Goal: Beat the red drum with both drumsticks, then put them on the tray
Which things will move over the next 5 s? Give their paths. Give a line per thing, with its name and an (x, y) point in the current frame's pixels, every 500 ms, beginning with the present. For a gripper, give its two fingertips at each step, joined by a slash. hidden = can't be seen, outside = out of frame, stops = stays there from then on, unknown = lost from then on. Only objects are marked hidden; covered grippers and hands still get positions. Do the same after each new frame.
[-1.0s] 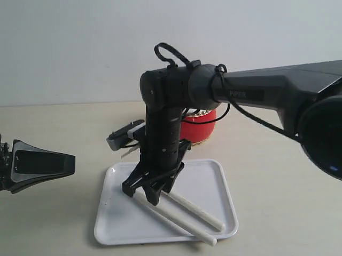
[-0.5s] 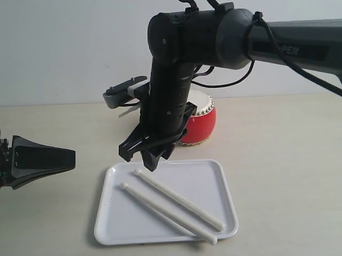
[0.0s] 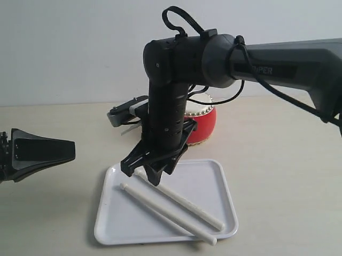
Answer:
robot's left gripper: (77, 152)/(78, 152) (56, 161)/(56, 161) outside outside outside outside outside outside outside stops
robot's right gripper: (152, 183)/(167, 172) (245, 128)/(245, 128) outside outside outside outside outside outside outside outside outside

